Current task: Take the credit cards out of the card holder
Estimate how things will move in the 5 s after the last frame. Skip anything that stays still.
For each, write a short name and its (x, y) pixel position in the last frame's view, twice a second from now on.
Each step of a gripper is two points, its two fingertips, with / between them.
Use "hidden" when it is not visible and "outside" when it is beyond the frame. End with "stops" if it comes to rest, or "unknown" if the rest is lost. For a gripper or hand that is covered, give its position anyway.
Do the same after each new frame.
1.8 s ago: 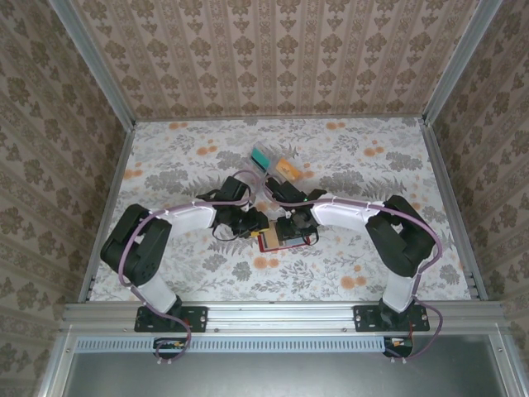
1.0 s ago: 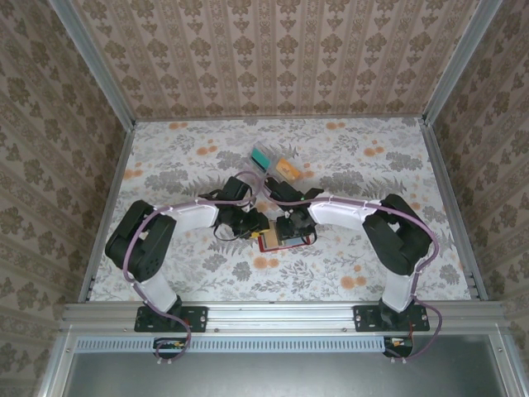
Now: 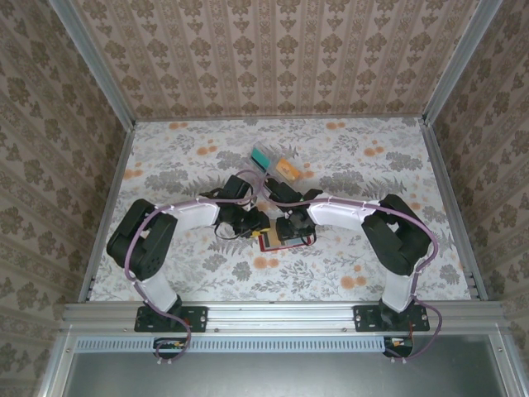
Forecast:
red card holder: (283, 234) (278, 233) (273, 233) stops
black credit card: (271, 237) (266, 236) (261, 235) stops
robot's left gripper: (263, 232)/(269, 229) (267, 231)/(270, 229) (259, 226)/(259, 226) (274, 225)/(283, 218) (266, 225)/(273, 220) (262, 226)/(267, 222) (264, 229)/(270, 225) (269, 226)/(273, 223) (270, 226)/(272, 224) (269, 226)/(270, 225) (264, 228)/(264, 228)
robot's right gripper: (284, 235)/(297, 233) (284, 235)/(297, 233) (272, 216)/(288, 215) (284, 199)/(299, 201) (285, 218)/(294, 218) (283, 224)/(290, 224) (284, 226)/(289, 227) stops

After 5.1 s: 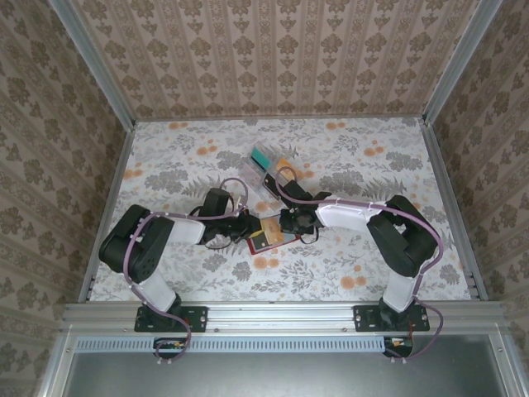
orange credit card: (272, 231) (270, 231) (262, 231) (250, 215) (252, 184) (258, 174) (258, 171) (261, 170) (274, 172) (281, 155) (284, 161)
robot's left gripper: (263, 229)/(263, 229) (262, 229)/(263, 228) (259, 230)/(259, 230) (237, 211)/(237, 211) (245, 181)/(245, 181) (250, 172)/(250, 172) (250, 171)/(250, 171) (248, 170)/(249, 169) (225, 193)/(239, 180) (206, 205)/(226, 190) (206, 206)/(226, 191)
robot's right gripper: (286, 228)/(290, 229) (275, 226)/(280, 227) (278, 232)/(283, 232) (276, 221)/(286, 222) (269, 183)/(282, 189) (264, 172)/(273, 180) (266, 171)/(273, 177) (266, 169)/(266, 170) (283, 175)/(283, 175) (286, 157)/(287, 157) (288, 160)/(289, 159)

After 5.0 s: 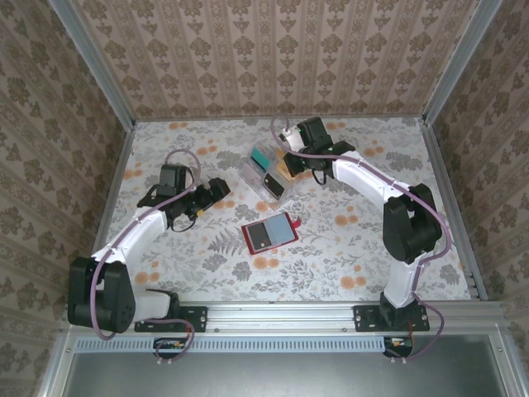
red card holder: (269, 233) (269, 233) (269, 233) (269, 233) (269, 233) (269, 233) (277, 234) (290, 234) stops
black credit card: (259, 237) (259, 237) (259, 237) (259, 237) (259, 237) (259, 237) (267, 234) (279, 230) stops
robot's left gripper: (206, 206)/(226, 191) (207, 206)/(227, 191) (208, 206)/(227, 191) (208, 206)/(228, 192) (210, 211)/(230, 197) (216, 217)/(237, 203) (218, 218)/(239, 205) (225, 221)/(245, 210) (244, 230)/(258, 224) (263, 225)/(270, 222) (269, 225)/(273, 224)
robot's right gripper: (288, 160)/(289, 160) (288, 162)/(289, 161) (290, 168)/(291, 167) (287, 169)/(294, 165) (282, 175)/(298, 170) (270, 223)/(286, 222) (274, 225)/(290, 227) (292, 227)/(308, 232) (279, 227)/(292, 230) (286, 228)/(295, 232) (287, 226)/(292, 229)

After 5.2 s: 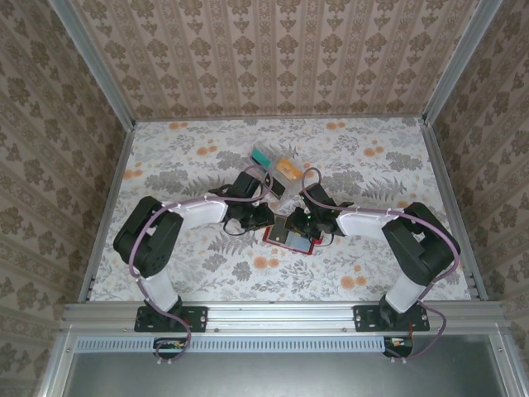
black credit card: (279, 230) (279, 229) (280, 229) (282, 230) (282, 230) (286, 230) (292, 230) (291, 223) (281, 210) (272, 197) (272, 186)
robot's left gripper: (269, 225)/(273, 224) (269, 228)/(271, 227) (268, 228)/(271, 227) (268, 228)/(271, 227) (269, 224)/(272, 223) (270, 229)/(272, 228) (269, 229)/(272, 228) (267, 226)/(272, 225) (250, 201)/(269, 196) (261, 191)/(270, 184) (269, 179)/(269, 179)
robot's right gripper: (287, 227)/(293, 230) (287, 227)/(290, 229) (288, 227)/(289, 228) (291, 228)/(293, 229) (290, 228)/(295, 230) (288, 228)/(292, 230) (295, 227)/(296, 227) (304, 221)/(304, 222) (294, 206)/(295, 207) (279, 190)/(279, 190) (280, 181)/(281, 182)

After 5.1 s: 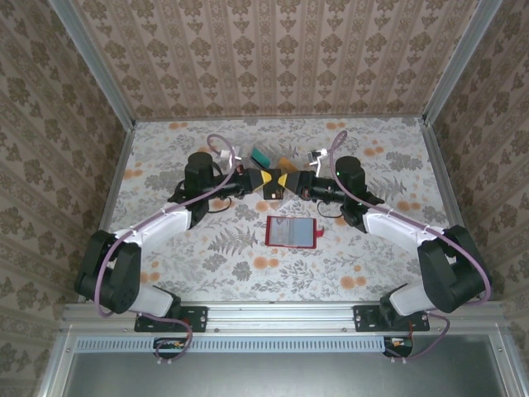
robot's left gripper: (269, 178)/(269, 178) (265, 172)/(265, 172) (243, 194)/(254, 180) (221, 210)/(239, 195) (218, 214)/(237, 198) (218, 214)/(237, 198) (219, 214)/(238, 198) (220, 213)/(239, 198) (220, 214)/(239, 198) (219, 214)/(238, 200) (229, 222)/(249, 207)
robot's right gripper: (279, 181)/(281, 183) (274, 184)/(274, 185) (276, 184)/(276, 184) (279, 179)/(280, 178) (281, 185)/(281, 184) (281, 185)/(281, 185) (280, 184)/(281, 184) (280, 186)/(282, 184) (279, 185)/(290, 179) (284, 225)/(300, 223) (286, 233)/(301, 235)

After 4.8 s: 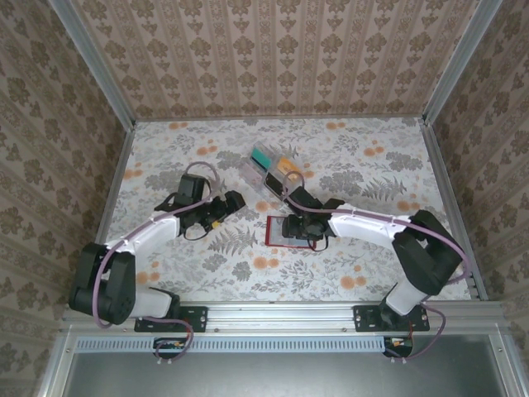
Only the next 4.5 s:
robot's left gripper: (223, 219)/(243, 205) (232, 216)/(253, 203) (234, 224)/(255, 214) (259, 227)/(267, 224) (269, 227)/(274, 225) (271, 226)/(276, 224) (272, 227)/(278, 225) (273, 227)/(279, 226) (276, 229)/(281, 227) (271, 226)/(272, 226)

